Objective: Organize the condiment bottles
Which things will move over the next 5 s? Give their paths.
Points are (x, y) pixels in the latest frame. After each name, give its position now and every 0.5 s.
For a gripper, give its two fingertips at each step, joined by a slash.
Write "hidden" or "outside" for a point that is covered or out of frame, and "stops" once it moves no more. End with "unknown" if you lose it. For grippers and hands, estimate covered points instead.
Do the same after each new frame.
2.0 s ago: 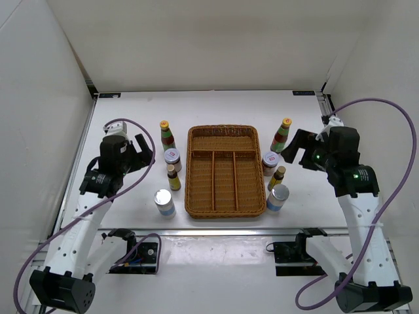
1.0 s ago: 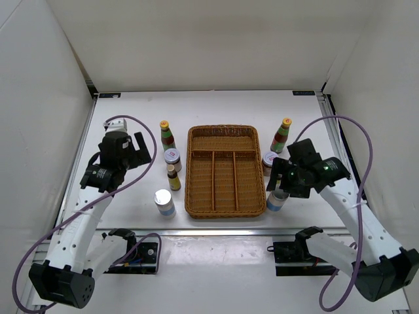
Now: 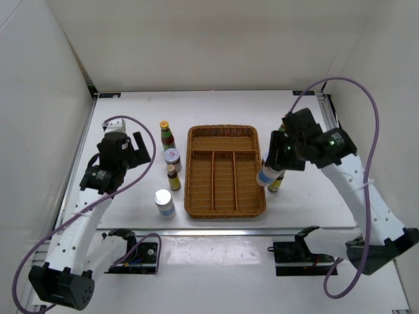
silver-lidded blue-label shaker: (269, 173) (254, 165) (245, 161) (245, 160) (245, 160) (245, 160) (245, 160) (247, 159) stops
silver-lidded blue-label shaker: (165, 203) (165, 203) (165, 203) (165, 203) (165, 203) (165, 203) (166, 201) (188, 187) (218, 178) (243, 169) (255, 177)
robot's left gripper: (122, 158)/(145, 151) (122, 157)/(145, 151) (122, 158)/(145, 152) (144, 163)/(165, 161) (151, 186)/(172, 182) (150, 202)/(172, 195) (157, 198)/(173, 193) (174, 183)/(191, 182) (210, 170)/(228, 171) (240, 162)/(258, 165) (250, 165)/(267, 169)
robot's right gripper: (266, 164)/(283, 167) (242, 154)/(258, 153) (238, 152)/(260, 151) (256, 144)/(282, 143) (255, 150)/(280, 148) (256, 152)/(281, 151) (258, 157)/(283, 156) (260, 160)/(285, 159) (264, 158)/(290, 157) (270, 157)/(297, 157) (282, 156)/(310, 158)

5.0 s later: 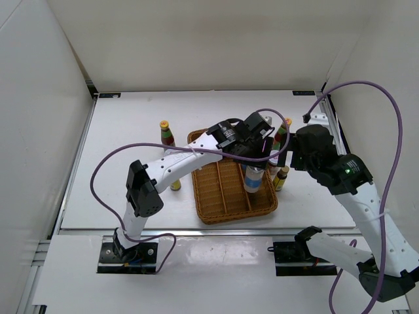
robot's left gripper: (250, 165)/(267, 169) (253, 167)/(270, 171) (248, 171)/(270, 177) (223, 157)/(247, 163) (201, 192)/(222, 196) (214, 200)/(232, 204) (209, 204)/(224, 206) (212, 200)/(230, 202) (220, 200)/(224, 200) (212, 201)/(219, 200) (206, 186)/(228, 186)
robot's right gripper: (282, 156)/(310, 158) (283, 157)/(312, 159) (284, 157)/(312, 159) (284, 157)/(312, 159) (280, 157)/(308, 159) (279, 156)/(307, 158) (279, 156)/(307, 158) (279, 158)/(306, 160) (279, 158)/(306, 160) (278, 160)/(305, 162) (277, 163)/(298, 166)

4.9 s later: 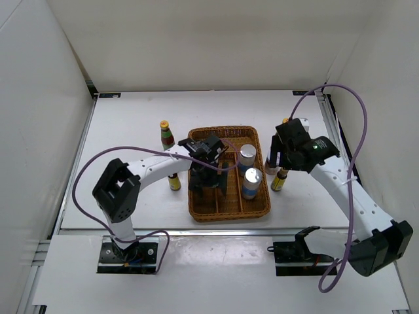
small yellow-label bottle: (280, 179) (280, 179) (280, 179) (284, 145) (250, 149) (231, 157) (226, 157) (225, 157) (225, 157) (225, 157) hidden
small yellow-label bottle: (174, 178) (174, 178) (174, 178) (174, 178) (174, 178) (174, 178) (174, 178) (174, 178) (175, 177) (188, 172) (223, 178)
robot's left gripper: (203, 195)/(225, 195) (207, 164)/(230, 164) (185, 151)/(208, 148) (160, 147)/(184, 143) (150, 158)/(175, 155) (148, 162)/(172, 159) (154, 168)/(177, 166) (157, 173)/(180, 170) (169, 169)/(176, 169) (180, 149)/(188, 150) (221, 164)/(229, 167)
robot's right gripper: (276, 164)/(299, 166) (278, 169)/(293, 172) (279, 171)/(287, 172) (288, 135)/(297, 137) (245, 130)/(252, 129) (229, 146)/(236, 144) (222, 148)/(229, 147) (216, 149)/(235, 145) (224, 128)/(247, 124) (242, 135)/(267, 132) (267, 128)/(294, 130)

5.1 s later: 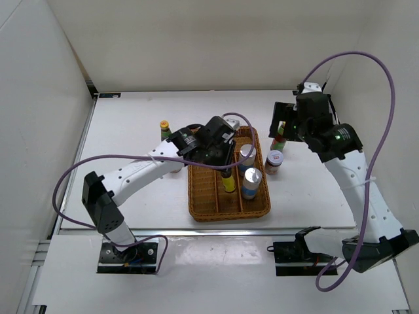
white-lidded sauce jar: (273, 162) (273, 162) (273, 162) (273, 162) (273, 162) (272, 155) (269, 139) (237, 146) (214, 158) (206, 167) (204, 169)
robot's left gripper: (222, 167)/(230, 169) (223, 174)/(230, 177) (219, 172)/(240, 180) (211, 157)/(234, 164) (155, 149)/(180, 150) (124, 156)/(149, 152) (112, 163)/(137, 157) (111, 161)/(136, 154) stops
robot's right gripper: (272, 128)/(298, 131) (279, 141)/(306, 144) (279, 149)/(305, 152) (268, 156)/(291, 159) (267, 157)/(289, 160) (270, 160)/(285, 163) (281, 139)/(298, 142) (229, 138)/(245, 133) (207, 153)/(221, 146) (198, 166)/(210, 159) (192, 166)/(210, 158)

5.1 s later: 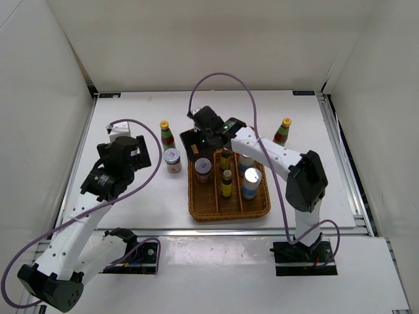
white-lidded sauce jar: (173, 160) (173, 160) (173, 160) (173, 161) (175, 165) (194, 177) (201, 190) stops
yellow-capped red sauce bottle: (281, 136) (281, 136) (281, 136) hidden hidden hidden (281, 136) hidden (281, 136) (280, 136) (274, 122)
robot's left gripper: (117, 159)/(142, 154) (152, 164)/(174, 164) (164, 160)/(185, 159) (164, 158)/(181, 157) (163, 160)/(179, 159) (185, 174)/(202, 177) (193, 183)/(209, 186) (191, 173)/(213, 177) (136, 150)/(161, 149) (126, 162)/(150, 160) (126, 162)/(151, 160)
robot's right gripper: (189, 158)/(209, 149) (216, 111)/(241, 103) (219, 138)/(244, 129) (224, 141)/(248, 132) (225, 141)/(250, 132) (237, 138)/(263, 130) (240, 140)/(267, 132) (261, 129)/(287, 127) (268, 123)/(291, 125) (278, 124)/(291, 126) (277, 117)/(286, 116)

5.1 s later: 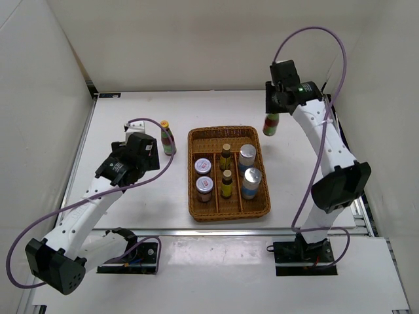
yellow-capped red sauce bottle: (272, 119) (249, 127) (244, 135) (245, 140) stops
yellow-capped red sauce bottle: (168, 138) (168, 138) (168, 138) (168, 138) (168, 138) (167, 129) (180, 123) (201, 123) (204, 133) stops
robot's left gripper: (126, 162)/(151, 160) (127, 162)/(151, 160) (129, 162)/(153, 160) (151, 129)/(174, 126) (152, 129)/(171, 127) (158, 127)/(167, 126) (174, 101)/(183, 100) (196, 118)/(205, 118) (193, 118)/(214, 118) (163, 91)/(189, 91) (119, 154)/(143, 153)
robot's right gripper: (270, 110)/(279, 109) (246, 118)/(254, 116) (236, 122)/(256, 119) (245, 98)/(270, 95) (246, 128)/(270, 125) (248, 135)/(272, 132) (250, 138)/(274, 135) (257, 143)/(282, 140) (262, 145)/(288, 142) (267, 146)/(294, 144) (249, 144)/(271, 139)

